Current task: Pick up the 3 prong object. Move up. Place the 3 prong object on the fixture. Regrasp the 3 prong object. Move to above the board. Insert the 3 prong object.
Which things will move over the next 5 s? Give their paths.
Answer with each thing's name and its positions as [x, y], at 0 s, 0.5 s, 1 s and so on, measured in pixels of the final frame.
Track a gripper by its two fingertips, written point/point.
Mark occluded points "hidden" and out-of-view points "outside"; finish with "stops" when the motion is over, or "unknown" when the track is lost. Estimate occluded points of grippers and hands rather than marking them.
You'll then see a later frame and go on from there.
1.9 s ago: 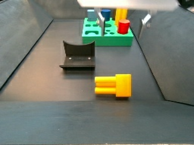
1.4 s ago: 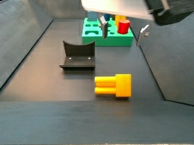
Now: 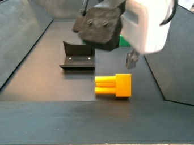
yellow three-prong object: [114, 86] [114, 86] [114, 86] [114, 85] [114, 84] [114, 83] [113, 81] [112, 80] [111, 73] [112, 61] [114, 45]
gripper: [115, 49]/[129, 65] [119, 62]/[127, 83] [121, 70]/[123, 91] [121, 76]/[121, 96] [120, 78]/[120, 98] [120, 78]/[121, 99] [120, 83]/[120, 92] [119, 82]/[119, 91] [119, 79]/[118, 88] [121, 68]/[121, 76] [124, 53]/[124, 61]

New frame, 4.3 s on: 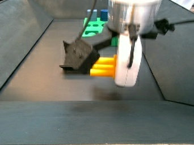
yellow three-prong object: [112, 67] [113, 52] [115, 34] [104, 26] [93, 18] [81, 11] [75, 12] [73, 13] [76, 14] [79, 19] [79, 32]
gripper: [120, 72]/[120, 81] [123, 59]/[123, 67] [126, 43]/[127, 50] [115, 29]/[117, 35] [99, 21]/[104, 26] [87, 18]/[95, 22] [75, 14]/[85, 18] [70, 13]/[81, 16] [71, 13]/[83, 14] [73, 16]/[85, 16] [74, 38]/[84, 37]

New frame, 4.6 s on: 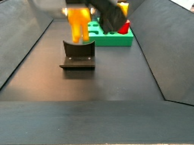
yellow three-prong object: [80, 22] [79, 35] [78, 48] stops
gripper: [74, 20]/[85, 20] [74, 42]/[84, 41] [74, 45]/[83, 45] [68, 45]/[89, 45] [65, 31]/[88, 31] [63, 15]/[88, 14] [64, 3]/[89, 2] [64, 5]/[89, 3] [64, 7]/[89, 4] [64, 6]/[90, 4] [64, 4]/[91, 4]

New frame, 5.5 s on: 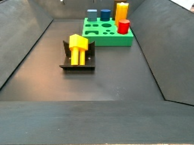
yellow three-prong object: [78, 48] [78, 48] [78, 48] [78, 48] [78, 48] [78, 48] [79, 44] [79, 30] [80, 14] [81, 2] hidden
gripper: [66, 4]/[93, 2] [65, 4]/[92, 2] [65, 4]/[92, 2] [67, 21]/[92, 20] [69, 36]/[92, 34] [70, 48]/[92, 47] [75, 45]/[85, 44] [76, 32]/[87, 30] [76, 16]/[88, 14] outside outside

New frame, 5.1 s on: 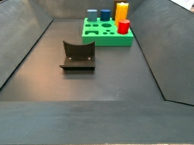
yellow three-prong object: hidden hidden hidden hidden hidden [105, 0] [108, 1] [107, 6] [107, 12] [107, 16] [108, 20]
gripper: outside outside outside outside outside outside outside [104, 3]/[112, 4] [105, 10]/[112, 12] [106, 13]/[113, 15] [107, 17]/[113, 19]

